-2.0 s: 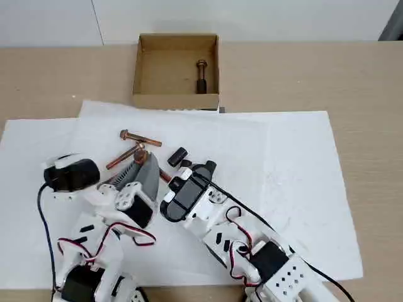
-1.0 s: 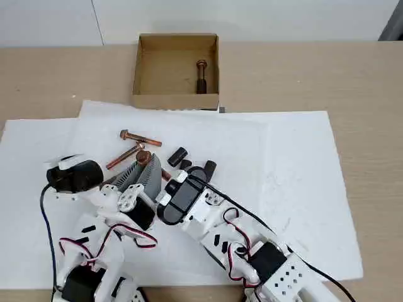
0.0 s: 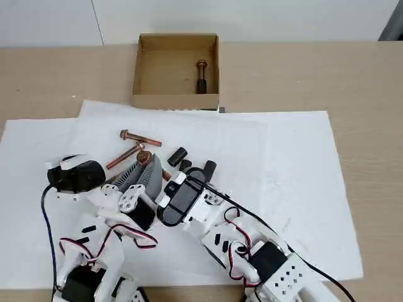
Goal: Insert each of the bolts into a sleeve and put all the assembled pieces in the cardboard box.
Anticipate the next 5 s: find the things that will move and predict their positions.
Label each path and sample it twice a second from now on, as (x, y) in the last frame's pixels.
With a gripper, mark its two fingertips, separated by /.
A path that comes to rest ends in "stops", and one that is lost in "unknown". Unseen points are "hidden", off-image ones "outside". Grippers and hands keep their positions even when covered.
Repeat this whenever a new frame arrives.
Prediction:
copper flange bolt: (157, 169) (165, 176) (171, 182) (175, 185) (178, 185) (189, 176) (223, 146) (222, 99) (198, 70) (193, 67) (198, 68)
black cylindrical sleeve: hidden hidden hidden hidden hidden hidden (237, 130) (220, 98) (196, 67) hidden hidden
left gripper: (141, 160)/(155, 154) (150, 169)/(164, 165) (157, 176)/(171, 174) (161, 179)/(177, 183) (153, 171)/(175, 183) (118, 158)/(129, 161) (104, 161)/(111, 161) (103, 167)/(110, 167) stops
right gripper: (169, 193)/(180, 182) (171, 192)/(182, 182) (172, 192)/(182, 181) (172, 191)/(182, 180) (172, 190)/(182, 179) (181, 180)/(193, 170) (211, 146)/(226, 140) (211, 101)/(226, 97) (192, 74)/(205, 68) (185, 70)/(200, 63) (187, 72)/(204, 63)

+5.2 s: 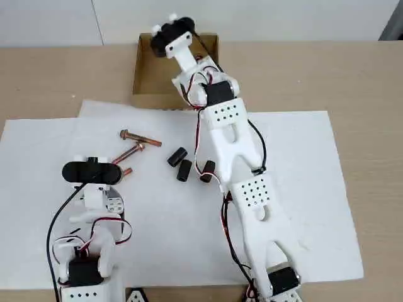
black cylindrical sleeve: (208, 171) (208, 171) (208, 171) (208, 171) (208, 171) (208, 171) (208, 171) (207, 171) (206, 172) (201, 156) hidden
right gripper: (188, 73)/(205, 64) (186, 70)/(203, 62) (192, 77)/(212, 69) (202, 110)/(222, 106) (206, 140)/(225, 138) (202, 159)/(220, 160) (198, 165)/(216, 167) (195, 169)/(214, 171) (199, 172)/(212, 172) (195, 157)/(208, 155) (205, 153)/(219, 151)

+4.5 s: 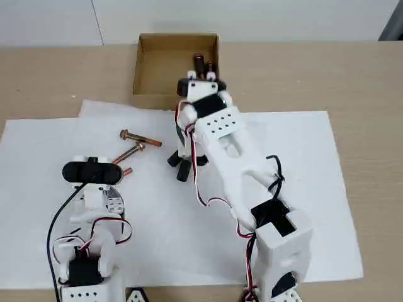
black cylindrical sleeve: (201, 156) hidden hidden hidden (229, 182) (229, 187) (223, 193) stops
left gripper: (105, 169)/(112, 169) (105, 169)/(112, 169) (105, 169)/(112, 169) (102, 165)/(109, 165) (98, 161)/(105, 162) (113, 156)/(119, 157) (111, 153)/(117, 154) (108, 126)/(118, 128) (120, 137)/(131, 146) (122, 141)/(134, 153) (125, 142)/(138, 153)
right gripper: (195, 157)/(208, 155) (205, 153)/(219, 151) (216, 148)/(231, 146) (218, 164)/(234, 162) (219, 179)/(236, 177) (220, 186)/(237, 183) (213, 190)/(230, 186) stops

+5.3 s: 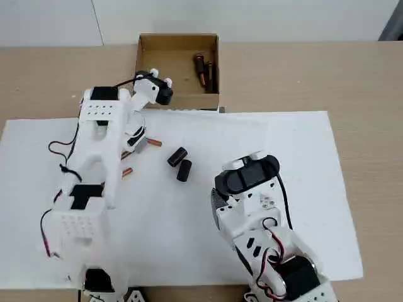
copper flange bolt: (126, 155) (125, 154) hidden (155, 111) (154, 124) (153, 142) (151, 159) (157, 162) (165, 162) (166, 169) (167, 170)
black cylindrical sleeve: (223, 193) (223, 193) (223, 193) (228, 182) (223, 177) (215, 175) (207, 173) (197, 179) (188, 187) (188, 189) (185, 192)
left gripper: (128, 142)/(140, 152) (128, 144)/(136, 151) (133, 126)/(141, 131) (147, 106)/(157, 112) (147, 116)/(159, 120) (143, 133)/(155, 134) (139, 150)/(152, 148) (142, 153)/(156, 150) (147, 152)/(162, 148) (147, 157)/(162, 154) (151, 159)/(166, 156)
right gripper: (213, 190)/(230, 186) (213, 190)/(230, 186) (213, 190)/(230, 186) (220, 184)/(236, 180) (215, 182)/(231, 176) (207, 180)/(223, 173) (199, 178)/(215, 170) (190, 184)/(204, 174) (180, 192)/(193, 181) (180, 193)/(193, 181) (178, 196)/(190, 183)

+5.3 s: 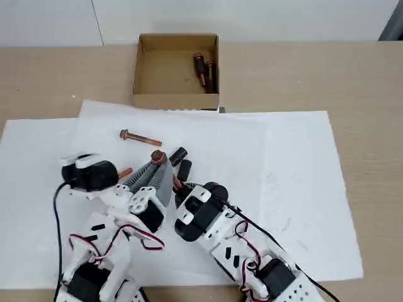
copper flange bolt: (168, 171) (173, 173) (171, 174) (172, 169) (175, 168) (179, 173) (185, 180) (187, 184) (187, 188) (187, 188) (202, 184)
black cylindrical sleeve: (183, 194) (184, 193) (184, 193) (185, 190) (187, 187) (188, 186) (188, 185) (188, 185) (187, 186) (187, 187) (202, 183)
left gripper: (154, 160)/(168, 157) (159, 160)/(173, 159) (157, 162)/(172, 160) (158, 157)/(173, 156) (161, 156)/(175, 155) (166, 162)/(180, 162) (172, 169)/(187, 170) (174, 171)/(195, 182) (173, 169)/(201, 180) (166, 160)/(195, 170) (133, 158)/(149, 164)
right gripper: (176, 198)/(188, 184) (178, 196)/(189, 182) (177, 197)/(188, 182) (177, 194)/(190, 180) (179, 192)/(192, 177) (180, 191)/(193, 176) (180, 191)/(193, 177) (181, 191)/(193, 177) (180, 192)/(193, 177) (181, 192)/(194, 177) (194, 189)/(208, 177)

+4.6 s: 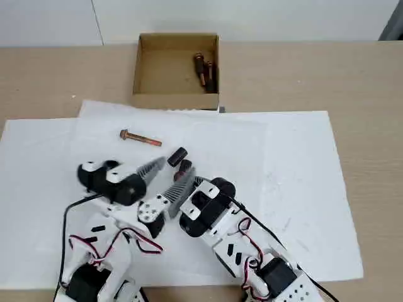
copper flange bolt: (186, 188) (206, 183) (222, 179) (226, 139) (207, 74) hidden hidden hidden hidden hidden (174, 89)
black cylindrical sleeve: (187, 187) (205, 182) (221, 178) (224, 140) (201, 71) (178, 55) hidden hidden hidden hidden (177, 91)
left gripper: (164, 158)/(194, 168) (126, 158)/(138, 163) (116, 163)/(124, 164) stops
right gripper: (181, 192)/(194, 177) (197, 188)/(212, 177) (212, 182)/(227, 174) (215, 144)/(231, 139) (194, 77)/(209, 71) (171, 67)/(184, 60) (160, 78)/(175, 69) (159, 78)/(177, 67) (163, 87)/(181, 78) (172, 108)/(191, 102) (179, 130)/(199, 129)

